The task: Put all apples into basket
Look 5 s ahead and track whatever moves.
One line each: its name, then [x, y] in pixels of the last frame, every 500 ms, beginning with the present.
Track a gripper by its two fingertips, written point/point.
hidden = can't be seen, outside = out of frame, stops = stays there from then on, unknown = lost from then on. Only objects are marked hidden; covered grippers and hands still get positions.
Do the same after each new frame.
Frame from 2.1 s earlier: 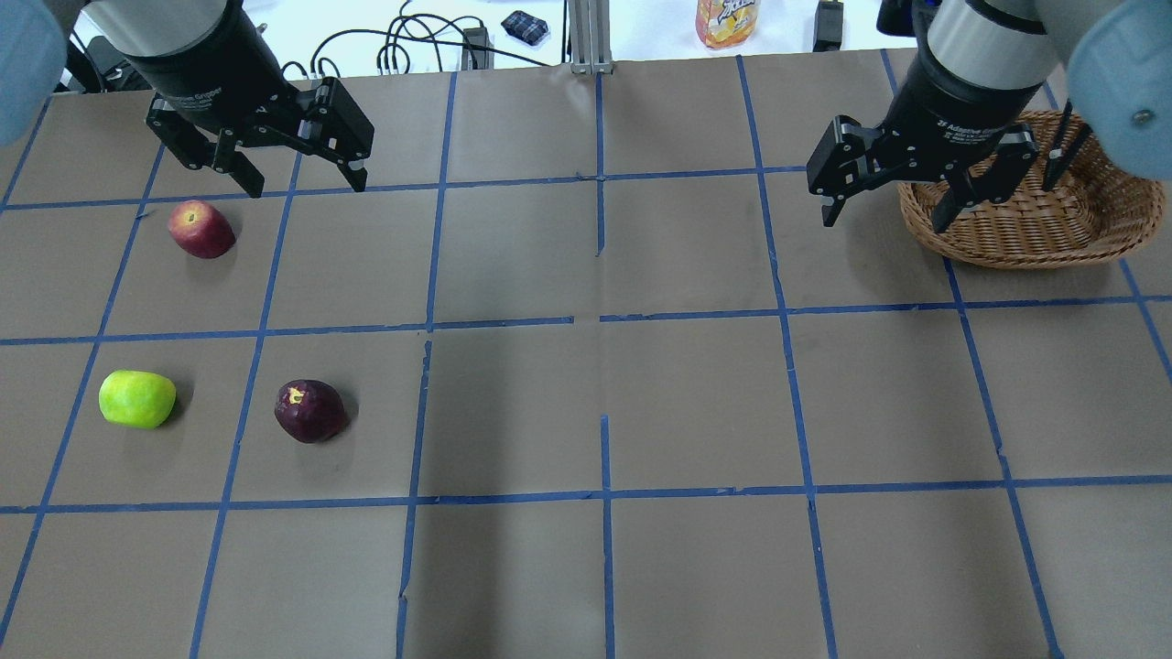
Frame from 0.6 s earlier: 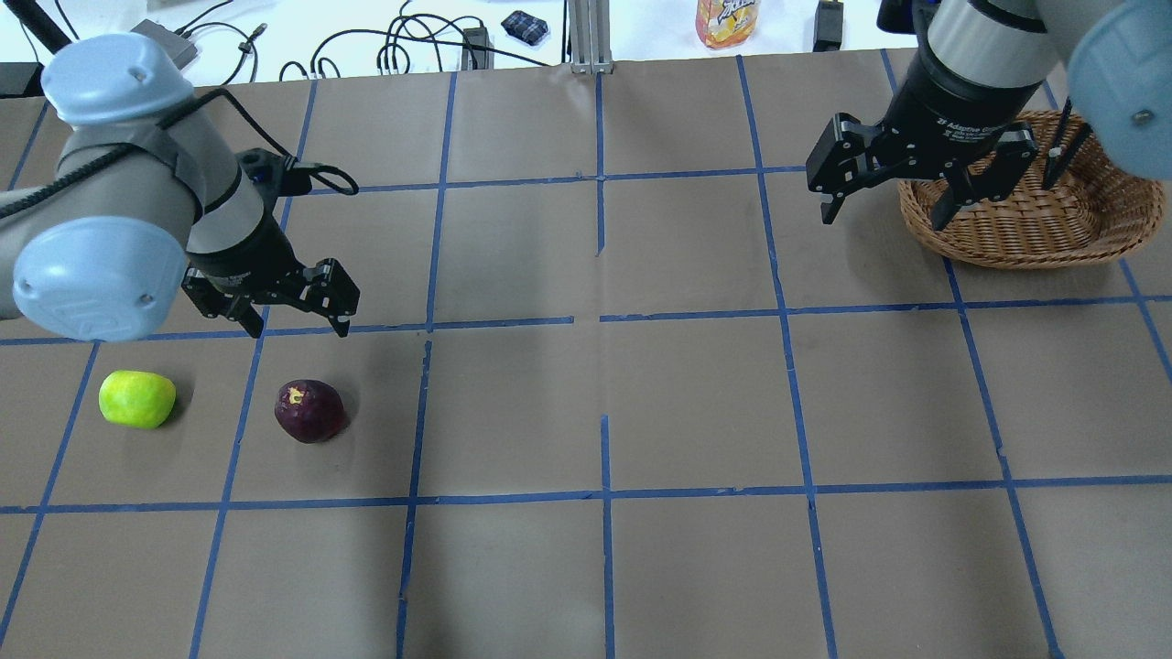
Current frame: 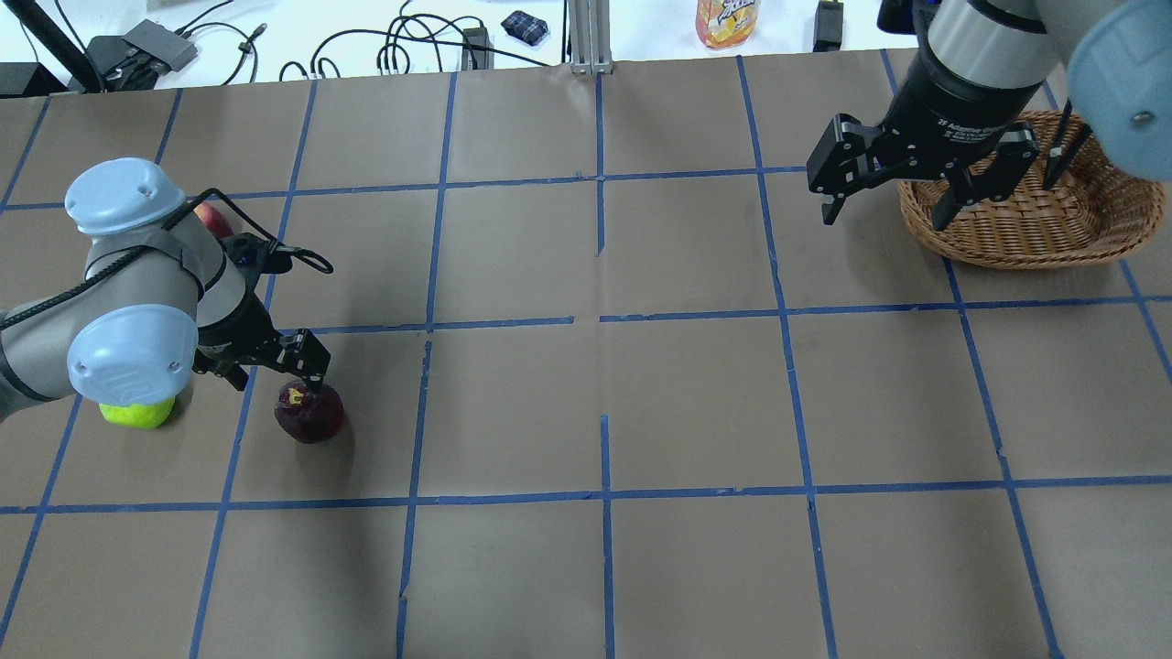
dark purple-red apple: [310, 410] [309, 410] [309, 407] [375, 360] [467, 334] [562, 309] [593, 297] stops
robot's left gripper: [250, 383]/[318, 384] [266, 407]/[331, 405] [279, 407]/[328, 404] [337, 364]/[387, 349] [488, 329]/[532, 302] [567, 310]/[604, 280] [561, 308]/[614, 269] [420, 268]/[488, 244] [203, 292]/[277, 291] [70, 366]/[133, 378] [89, 402]/[145, 416]
robot's right gripper: [830, 217]/[930, 223] [831, 218]/[932, 223] [828, 217]/[928, 224] [829, 219]/[929, 225] [831, 222]/[932, 228] [832, 230]/[932, 235] [833, 229]/[932, 235] [820, 234]/[916, 241] [740, 220]/[825, 236] [653, 239]/[728, 258] [599, 258]/[667, 280]

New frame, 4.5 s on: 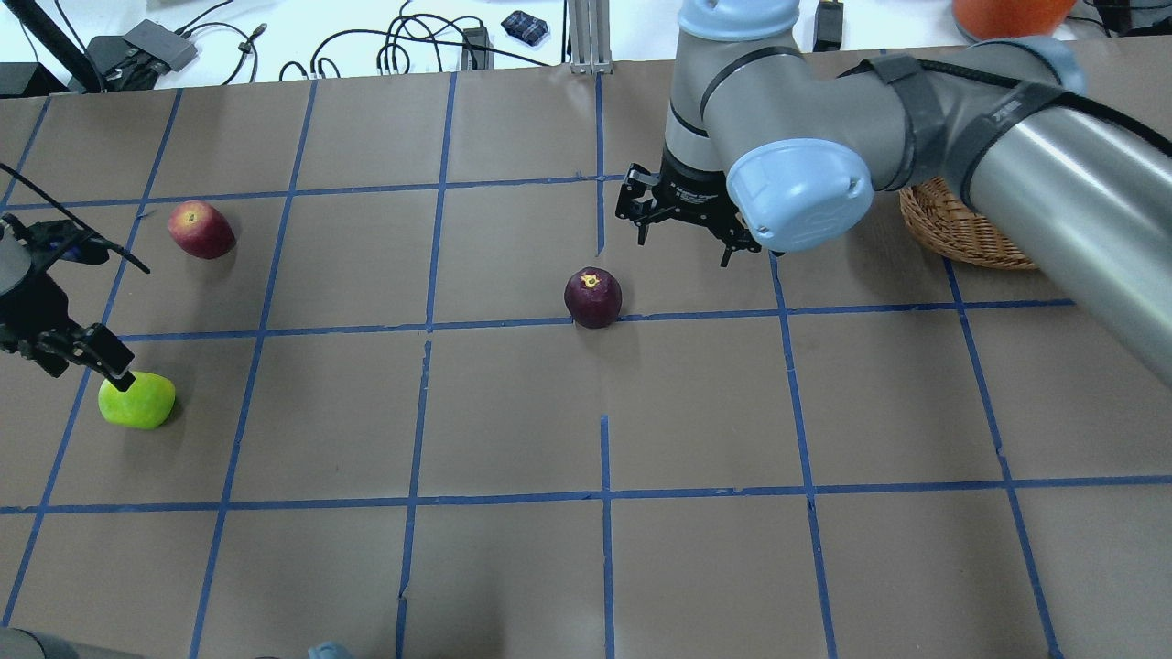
dark purple-red apple: [593, 297] [593, 297] [593, 297] [593, 297] [590, 295] [657, 275] [803, 233] [948, 191] [1049, 169] [1073, 180] [1089, 190]
green apple: [137, 399] [144, 387] [151, 376] [159, 364] [251, 339] [349, 325] [440, 323] [532, 321] [590, 320] stops
robot's left gripper: [69, 369]/[131, 381] [90, 402]/[146, 417] [108, 401]/[160, 414] [124, 377]/[177, 386] [216, 347]/[275, 340] [321, 340]/[381, 323] [414, 328]/[468, 301] [543, 339]/[592, 309] [572, 343]/[623, 308] [565, 310]/[619, 270] [430, 281]/[498, 261]
robot's right gripper: [649, 239]/[724, 259] [597, 259]/[665, 282] [570, 273]/[634, 296] [565, 286]/[627, 307] [565, 296]/[619, 315] [560, 281]/[612, 299] [673, 198]/[731, 221] [910, 162]/[978, 177] [1047, 169]/[1115, 169] [1061, 185]/[1124, 182] [1053, 189]/[1126, 184]

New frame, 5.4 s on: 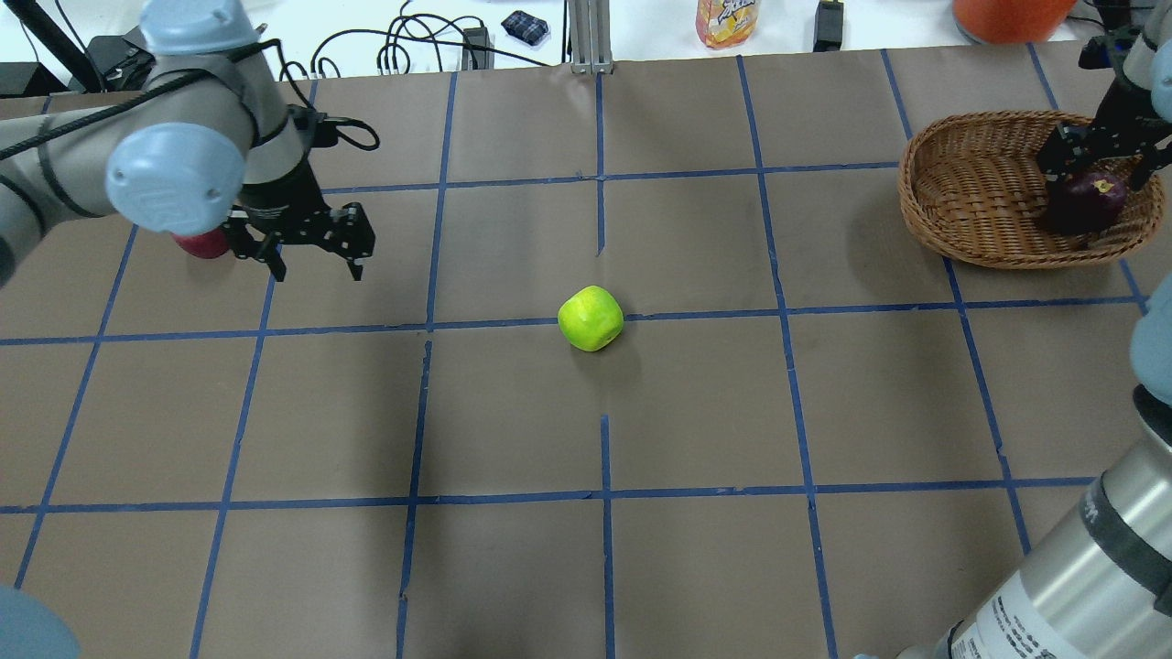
green apple: [590, 318] [590, 318] [590, 318] [590, 318] [590, 318] [590, 318] [590, 318] [592, 315] [642, 281] [785, 225] [960, 199]
red apple: [201, 229] [201, 229] [201, 229] [201, 229] [198, 228] [190, 218] [220, 213] [309, 221] [427, 239] [539, 273] [597, 291]
robot's left gripper: [285, 277]/[355, 275] [149, 264]/[213, 271] [149, 229]/[205, 244] [157, 209]/[212, 224] [162, 234]/[215, 246] [165, 232]/[208, 241] [195, 224]/[240, 228] [288, 241]/[338, 236] [403, 258]/[453, 246] [522, 295]/[570, 278] [579, 317]/[630, 295]
robot's right gripper: [1051, 188]/[1128, 183] [904, 166]/[978, 167] [718, 189]/[791, 204] [632, 224]/[695, 255] [595, 262]/[648, 301] [586, 281]/[638, 320] [578, 293]/[630, 330] [577, 299]/[626, 334] [605, 269]/[647, 298] [767, 206]/[817, 232] [950, 181]/[1010, 193]

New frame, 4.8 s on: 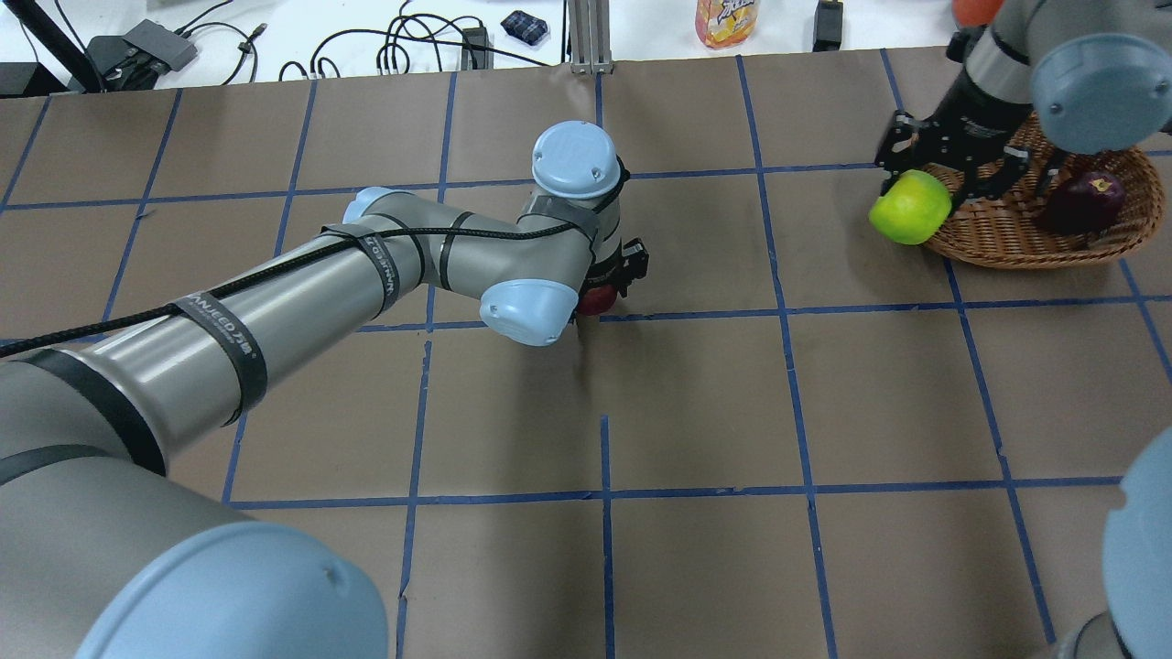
green apple: [910, 207] [1020, 191] [1034, 192] [1023, 201] [1026, 200] [1027, 200] [1027, 200] hidden [1027, 200] stops
robot's left gripper: [572, 311]/[618, 291] [577, 306]/[636, 283] [540, 259]/[615, 244] [419, 212]/[510, 204] [351, 194]/[444, 191] [284, 185]/[377, 188] [251, 183]/[344, 184] [245, 182]/[338, 182] stops
robot's right gripper: [890, 191]/[947, 209] [999, 177]/[1060, 182] [1010, 180]/[1069, 183] [1002, 189]/[1066, 194] [1001, 174]/[1076, 178] [930, 142]/[1006, 146] [748, 168]/[820, 178] [633, 213]/[699, 227] [585, 246]/[647, 258] [578, 277]/[639, 288] [574, 291]/[630, 304]

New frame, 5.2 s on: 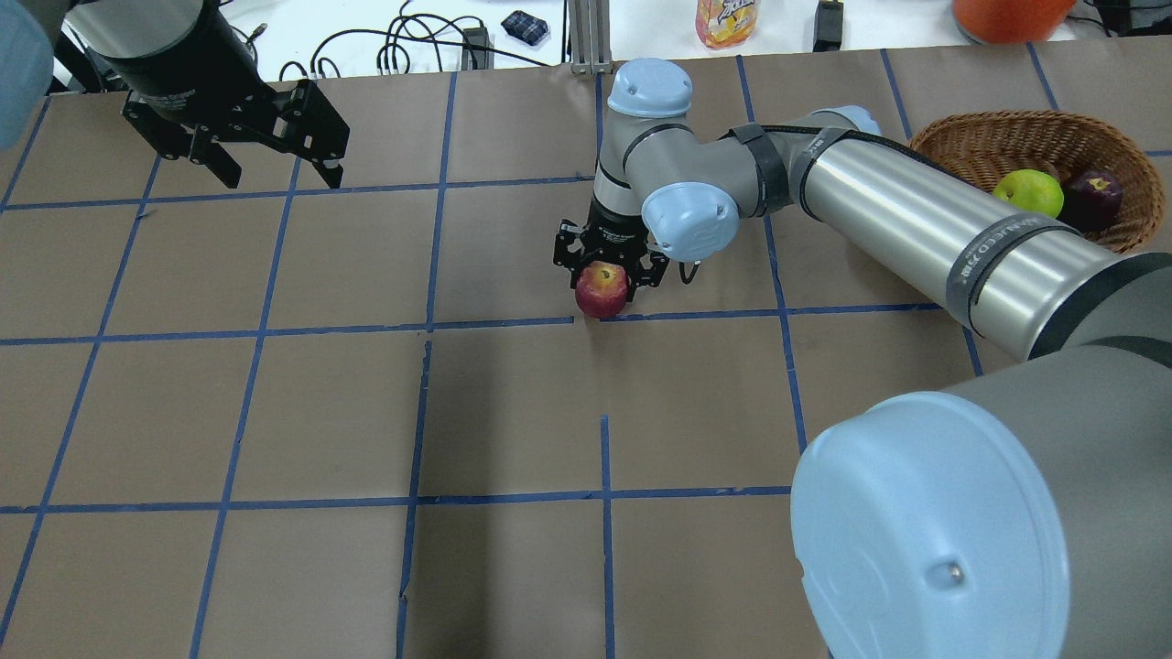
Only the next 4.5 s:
red apple: [603, 287] [690, 215] [883, 171] [987, 167] [983, 182] [971, 197] [966, 207] stops
robot's left gripper: [243, 181]/[336, 180] [247, 180]/[339, 177] [247, 179]/[339, 176] [251, 178]/[342, 175] [242, 180]/[335, 176] [232, 205]/[329, 190] stops
robot's right gripper: [579, 285]/[629, 297] [655, 213]/[710, 229] [855, 166]/[918, 173] [959, 170]/[1020, 167] [952, 184]/[1010, 182] [942, 198]/[998, 197] [946, 188]/[1016, 186] [947, 139]/[1026, 142] [878, 145]/[973, 149] [848, 210]/[947, 215]

